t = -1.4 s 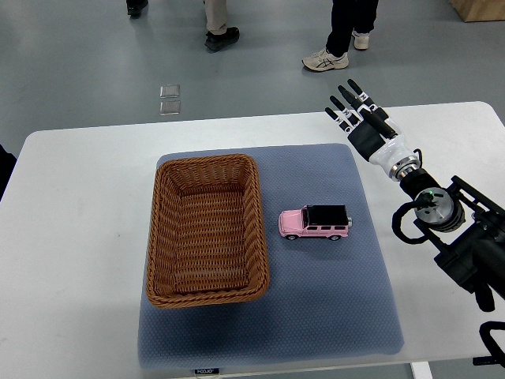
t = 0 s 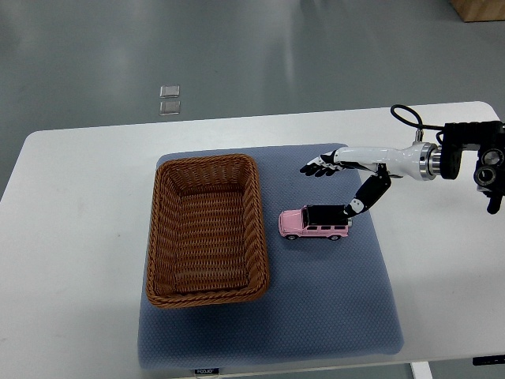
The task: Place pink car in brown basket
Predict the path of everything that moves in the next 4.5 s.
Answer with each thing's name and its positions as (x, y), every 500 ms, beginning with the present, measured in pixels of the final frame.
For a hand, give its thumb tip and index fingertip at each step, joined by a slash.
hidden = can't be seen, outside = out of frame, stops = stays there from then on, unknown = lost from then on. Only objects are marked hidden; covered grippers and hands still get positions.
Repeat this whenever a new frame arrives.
pink toy car: (315, 223) (315, 223) (315, 223) (315, 208) (301, 176) (249, 186) (209, 207) (206, 221) (210, 227) (210, 227)
white and black robot hand: (346, 213)/(304, 171) (336, 232)/(303, 188) (330, 238)/(305, 203) (329, 220)/(310, 190) (318, 189)/(296, 157) (266, 199)/(245, 165) (225, 217)/(206, 183) (226, 219)/(202, 182) (233, 157)/(222, 108) (293, 88)/(309, 48)

